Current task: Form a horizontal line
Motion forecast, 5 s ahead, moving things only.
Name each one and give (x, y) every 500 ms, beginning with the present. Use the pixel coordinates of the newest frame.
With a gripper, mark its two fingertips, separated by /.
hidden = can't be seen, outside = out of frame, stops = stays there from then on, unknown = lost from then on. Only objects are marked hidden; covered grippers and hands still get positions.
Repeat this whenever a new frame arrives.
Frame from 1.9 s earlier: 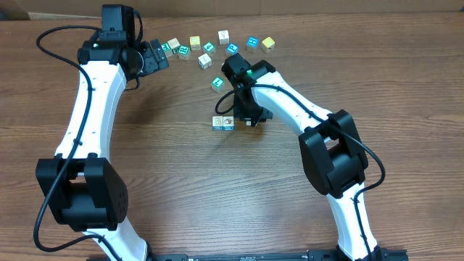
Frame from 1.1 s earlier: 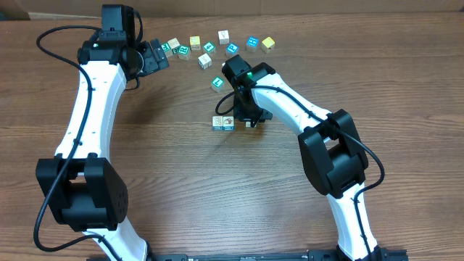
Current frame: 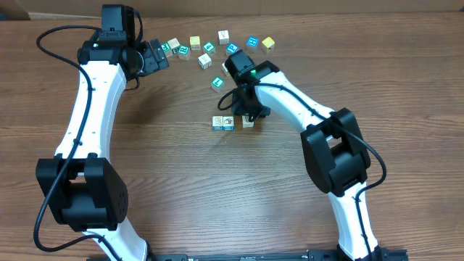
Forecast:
white picture block: (248, 120) (248, 120) (248, 120) (244, 121) (239, 121) stops
robot's right gripper: (243, 111)/(255, 112) (274, 110)/(275, 110) (261, 120)/(261, 120) (253, 123)/(253, 123) (250, 124)/(251, 124) (246, 104)/(248, 104) (241, 107)/(241, 107) (241, 111)/(241, 111) (239, 112)/(239, 112) (239, 113)/(239, 113) (241, 104)/(243, 104)

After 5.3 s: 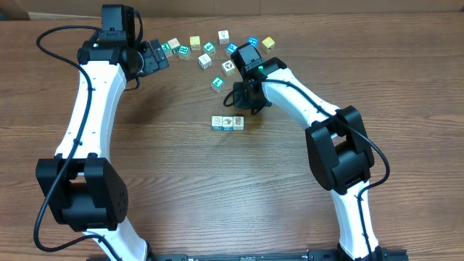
robot's right gripper: (245, 103)/(247, 103) (227, 56)/(242, 56) (214, 51)/(240, 52) (207, 81)/(229, 81) (216, 82)/(226, 83) (217, 82)/(227, 84) (211, 81)/(227, 86) (221, 86)/(229, 88) (222, 88)/(244, 89) (230, 88)/(244, 88) (234, 89)/(242, 89)

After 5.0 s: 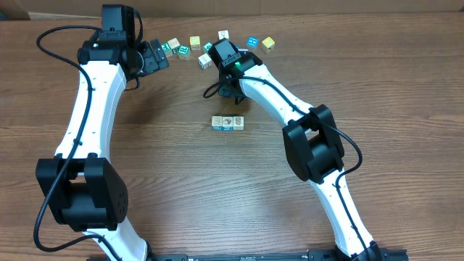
robot's right gripper: (234, 89)/(242, 89) (230, 92)/(259, 90) (233, 91)/(253, 90) (234, 88)/(249, 87) (236, 89)/(249, 89) (235, 88)/(249, 88) (237, 87)/(250, 86) (235, 88)/(245, 87) (236, 90)/(246, 89) stops

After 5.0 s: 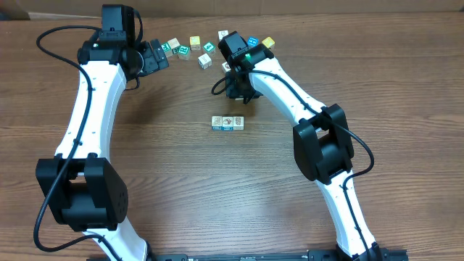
green letter L block: (239, 93) (239, 93) (239, 93) (240, 90) (241, 86) hidden (287, 86) (281, 105) (271, 116) (257, 118) (257, 120)
robot's right gripper: (237, 93)/(248, 92) (238, 92)/(246, 92) (238, 91)/(245, 91) (239, 92)/(246, 92) (242, 85)/(247, 84) (271, 74)/(278, 75) (286, 86)/(292, 86) (282, 105)/(288, 105) (269, 116)/(274, 116) (257, 117)/(262, 117) (257, 120)/(262, 120)

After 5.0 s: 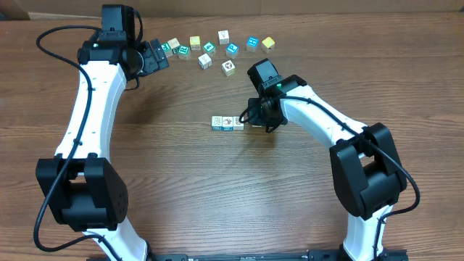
robot's right gripper: (257, 120)/(262, 120) (254, 122)/(260, 122) (254, 122)/(261, 122) (251, 121)/(262, 121) (252, 112)/(268, 113) (260, 116)/(275, 118) (264, 111)/(280, 113) (275, 114)/(291, 118) (275, 119)/(291, 122) (271, 122)/(284, 125) (271, 121)/(284, 124)

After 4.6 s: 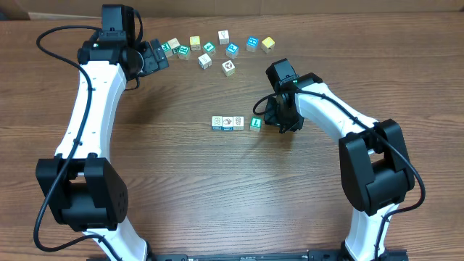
robot's right gripper: (271, 122)/(284, 125) (271, 122)/(284, 124) (276, 123)/(279, 123) (277, 123)/(277, 123) (277, 123)/(277, 123) (273, 123)/(273, 123) (271, 124)/(271, 124) (270, 124)/(270, 124) (268, 120)/(268, 120) (266, 125)/(266, 125) (264, 124)/(264, 124)

